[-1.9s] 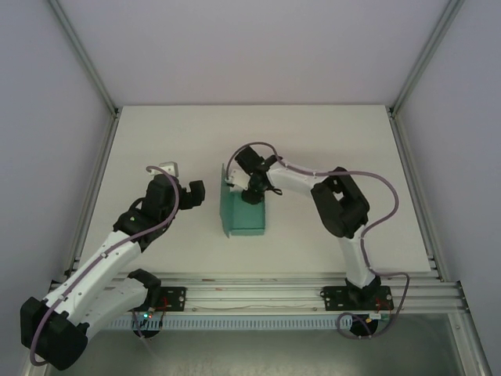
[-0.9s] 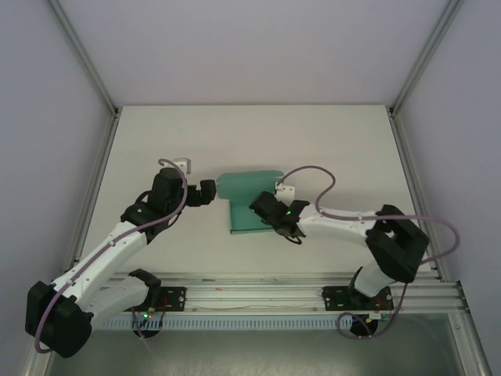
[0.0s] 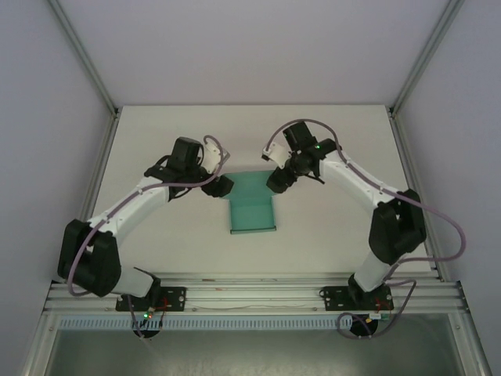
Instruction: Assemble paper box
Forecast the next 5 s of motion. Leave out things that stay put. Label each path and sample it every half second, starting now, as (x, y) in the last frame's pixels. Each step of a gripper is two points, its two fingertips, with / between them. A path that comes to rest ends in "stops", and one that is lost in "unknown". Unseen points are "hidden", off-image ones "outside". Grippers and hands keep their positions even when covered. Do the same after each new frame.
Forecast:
teal paper box: (251, 201) (251, 201) (254, 193) (256, 186) (255, 184) (257, 186) (255, 191) (254, 196) (256, 197) stops
robot's left gripper: (218, 169)/(233, 183) (227, 184)/(227, 184) (229, 175)/(229, 176) (238, 166)/(239, 166) (240, 162)/(241, 162) (240, 177)/(241, 177) (222, 186)/(247, 189) (209, 174)/(235, 172) (232, 184)/(248, 183) (241, 188)/(251, 186) (241, 187)/(244, 186)
robot's right gripper: (268, 185)/(274, 167) (274, 189)/(275, 185) (271, 173)/(272, 172) (271, 171)/(272, 171) (271, 168)/(272, 168) (273, 182)/(274, 181) (270, 190)/(271, 190) (269, 199)/(273, 198) (269, 205)/(284, 201) (287, 210)/(315, 204) (288, 207)/(315, 205)

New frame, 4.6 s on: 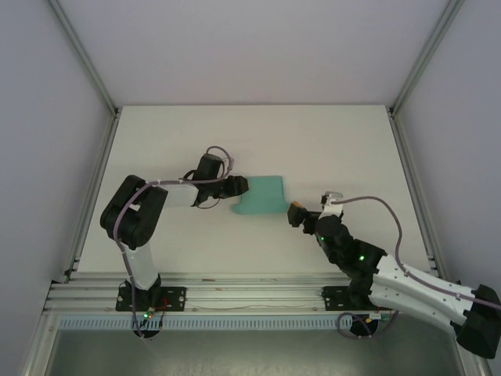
teal paper box: (261, 196) (259, 198) (258, 197) (258, 197) (257, 196) (260, 196) (264, 199) (266, 201) (266, 202) (266, 202) (263, 212)
robot's left gripper: (241, 187)/(249, 186) (240, 187)/(243, 186) (238, 188)/(240, 187) (238, 188)/(240, 187) (237, 187)/(239, 186) (230, 187)/(244, 181) (232, 172)/(251, 195) (243, 198)/(252, 228) (246, 198)/(252, 219) (248, 200)/(252, 213) (245, 208)/(249, 220)
robot's right gripper: (290, 207)/(317, 203) (286, 206)/(313, 204) (268, 195)/(291, 196) (259, 193)/(275, 197) (255, 188)/(264, 192) (260, 187)/(267, 190) (268, 186)/(274, 192) (266, 193)/(272, 202) (265, 193)/(270, 203) (266, 192)/(271, 205) (289, 172)/(303, 192)

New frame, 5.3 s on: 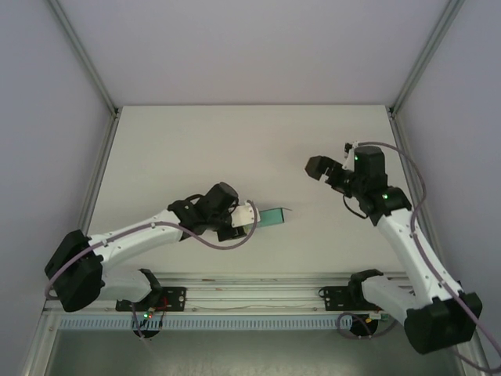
robot's left gripper: (244, 217)/(246, 229) (247, 217)/(248, 228) (253, 218)/(253, 228) (253, 218)/(254, 228) (253, 217)/(254, 227) (253, 215)/(255, 226) (252, 210)/(256, 226) (247, 189)/(258, 216) (236, 194)/(245, 206) (238, 205)/(239, 207) (237, 204)/(238, 204)
robot's right gripper: (305, 168)/(328, 170) (288, 199)/(303, 185) (285, 207)/(292, 197) (286, 209)/(290, 202) (286, 204)/(286, 204) (285, 203)/(285, 203) (287, 206)/(288, 206) (289, 209)/(289, 209) (283, 207)/(283, 207) (282, 206)/(282, 206) (280, 210)/(280, 210)

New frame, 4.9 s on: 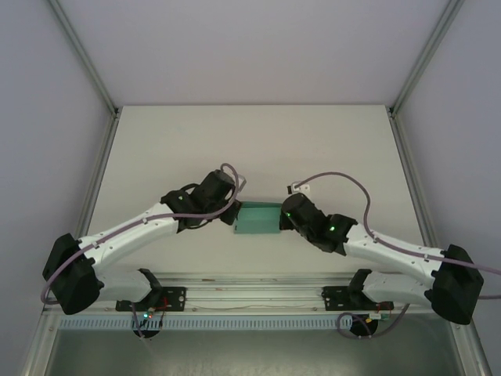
teal paper box: (258, 218) (258, 219) (257, 220) (257, 230) (259, 228) (260, 216) (261, 210) (261, 211) (261, 214) stops
robot's left gripper: (238, 205)/(239, 205) (235, 206)/(236, 206) (235, 207)/(235, 207) (235, 210)/(236, 211) (235, 219)/(236, 219) (238, 203)/(239, 203) (241, 198)/(241, 199) (241, 202)/(241, 202) (241, 206)/(241, 206) stops
robot's right gripper: (281, 209)/(281, 209) (276, 211)/(277, 211) (276, 211)/(276, 211) (276, 214)/(276, 214) (275, 217)/(275, 217) (278, 200)/(279, 200) (280, 199)/(280, 199) (280, 202)/(280, 202) (280, 211)/(280, 211) (277, 216)/(288, 213) (278, 206)/(295, 203)

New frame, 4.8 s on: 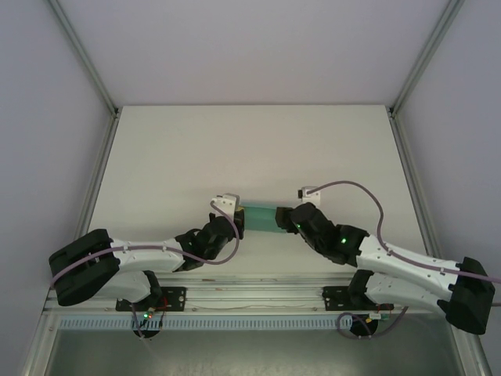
robot's left gripper: (242, 208)/(243, 208) (242, 208)/(243, 208) (232, 210)/(243, 215) (219, 195)/(246, 198) (232, 212)/(246, 212) (239, 214)/(243, 214) (238, 211)/(240, 211) (225, 207)/(247, 206) (206, 189)/(232, 189) (187, 197)/(215, 194) (182, 199)/(210, 195)
robot's right gripper: (276, 212)/(293, 208) (283, 208)/(296, 207) (283, 210)/(294, 210) (283, 210)/(293, 209) (282, 210)/(293, 210) (282, 212)/(286, 211) (281, 208)/(281, 208) (278, 210)/(287, 208) (261, 215)/(279, 192) (260, 225)/(258, 200) (261, 216)/(259, 200)

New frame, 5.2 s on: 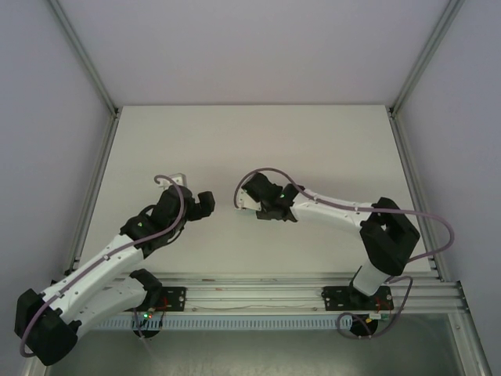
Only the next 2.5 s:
robot's left gripper: (181, 200)/(209, 196) (178, 201)/(206, 197) (178, 200)/(207, 196) (135, 180)/(162, 168) (145, 178)/(173, 174) (144, 174)/(171, 170)
robot's right gripper: (261, 207)/(259, 194) (265, 209)/(261, 188) (267, 220)/(268, 191) (323, 179)/(352, 173) (328, 181)/(356, 178) (340, 171)/(367, 174)

